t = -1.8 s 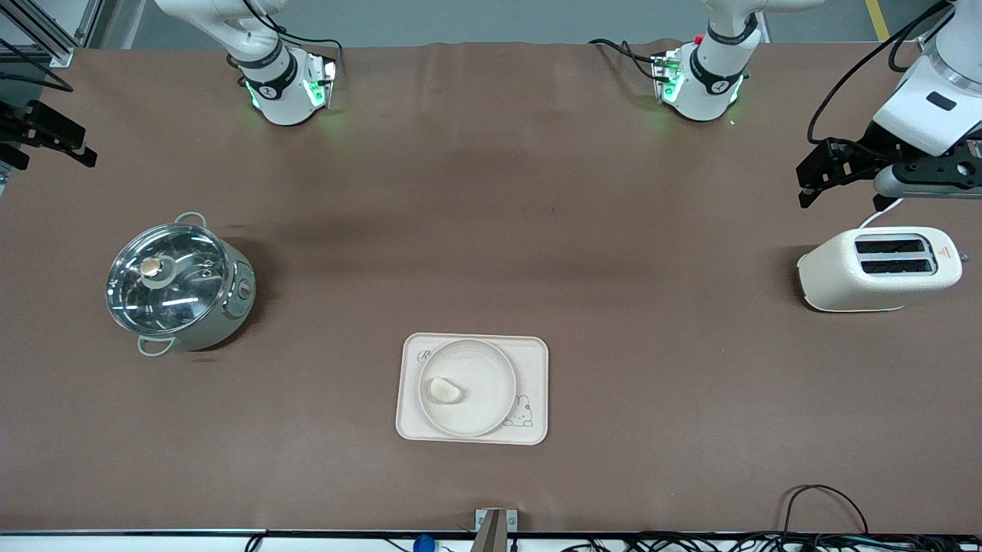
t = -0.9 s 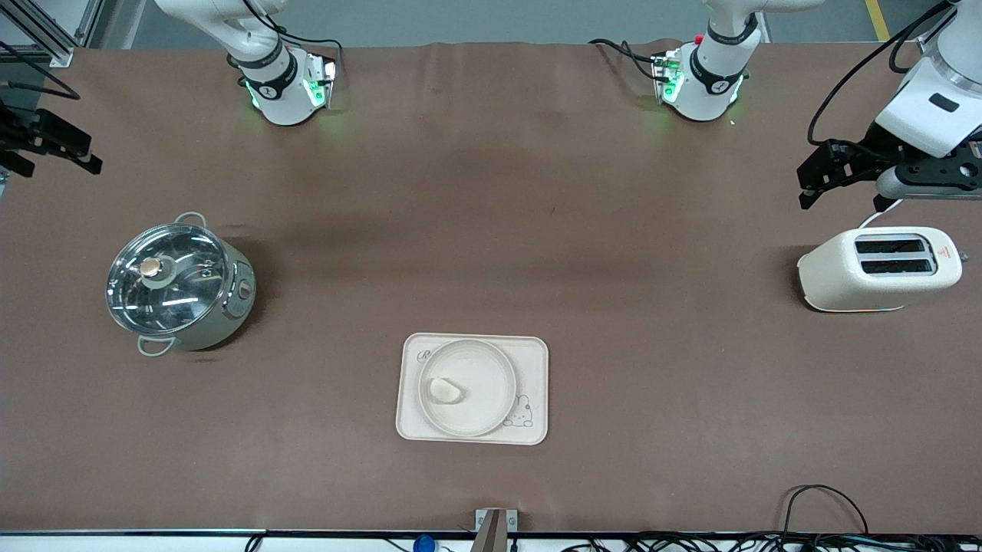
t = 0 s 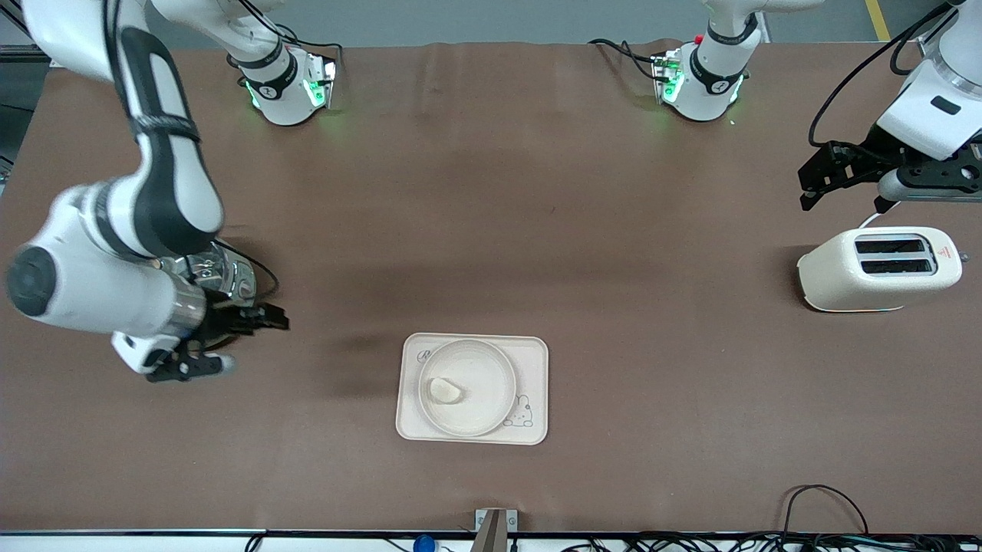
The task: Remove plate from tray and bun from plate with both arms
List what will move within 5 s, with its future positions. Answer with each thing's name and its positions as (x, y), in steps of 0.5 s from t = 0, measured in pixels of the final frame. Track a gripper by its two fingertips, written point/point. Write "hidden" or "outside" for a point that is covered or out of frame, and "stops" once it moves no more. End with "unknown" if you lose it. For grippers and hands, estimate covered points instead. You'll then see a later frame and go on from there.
round cream plate: (466, 386) (466, 386) (466, 386) (466, 386) (466, 386) (467, 385) (471, 375) (481, 344) (487, 297) (485, 281) (483, 284)
small white bun: (443, 391) (443, 391) (443, 391) (443, 391) (443, 391) (445, 389) (449, 382) (458, 355) (467, 307) (466, 292) (466, 294)
robot's right gripper: (249, 327)/(282, 322) (348, 364)/(373, 363) (383, 379)/(403, 379) (406, 378)/(423, 380) (415, 375)/(428, 376) (422, 375)/(424, 375) (424, 380)/(425, 380) (435, 341)/(436, 341) (442, 299)/(443, 299) (441, 284)/(442, 284) (427, 289)/(448, 286)

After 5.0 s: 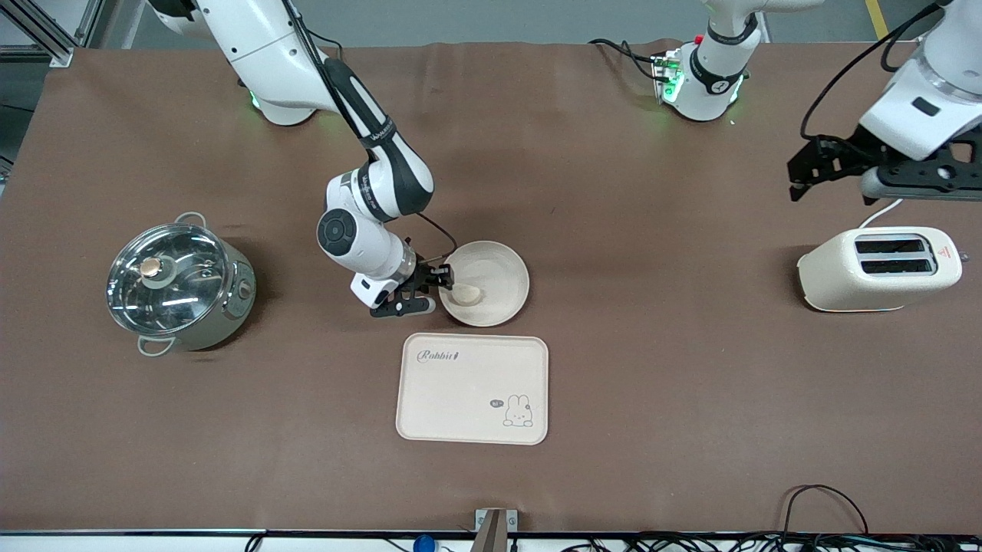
small white bun: (466, 294) (466, 294) (466, 294) (466, 294) (466, 294) (466, 294) hidden hidden (695, 356) (698, 377) (706, 380)
robot's left gripper: (795, 196)/(862, 200) (606, 226)/(660, 222) (467, 272)/(509, 262) (458, 294)/(495, 281) (456, 301)/(485, 289) (465, 300)/(471, 297) (525, 316)/(531, 315) (691, 354)/(696, 355) (690, 355)/(709, 360) (686, 355)/(727, 364) (731, 342)/(786, 352)
robot's right gripper: (428, 289)/(448, 286) (365, 303)/(407, 296) (236, 282)/(286, 277) (150, 278)/(206, 274) (113, 269)/(167, 265) (116, 268)/(170, 264) (105, 260)/(159, 256) (89, 242)/(145, 238) stops

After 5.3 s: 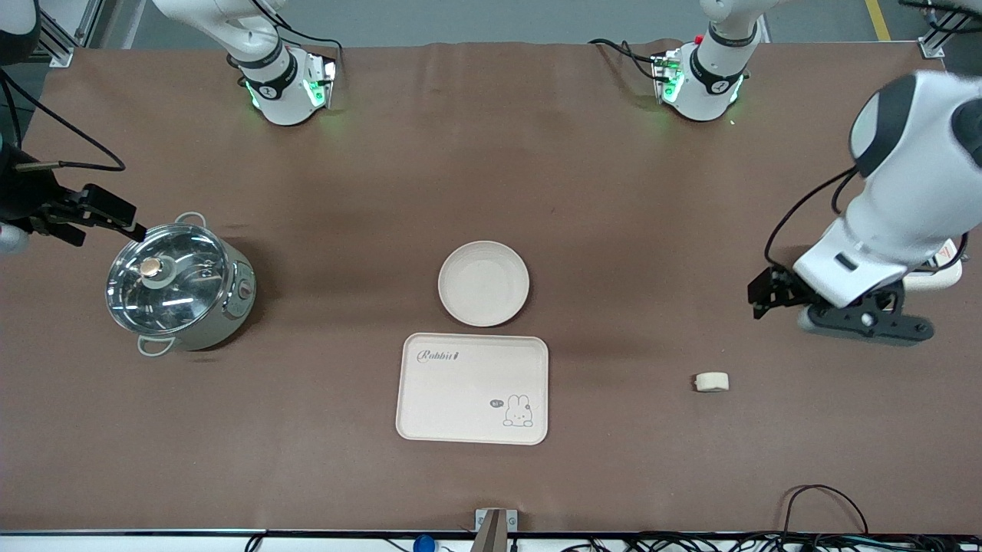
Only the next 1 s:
robot's left gripper: (760, 313)/(824, 322) (822, 237)/(892, 239) (841, 191)/(910, 190)

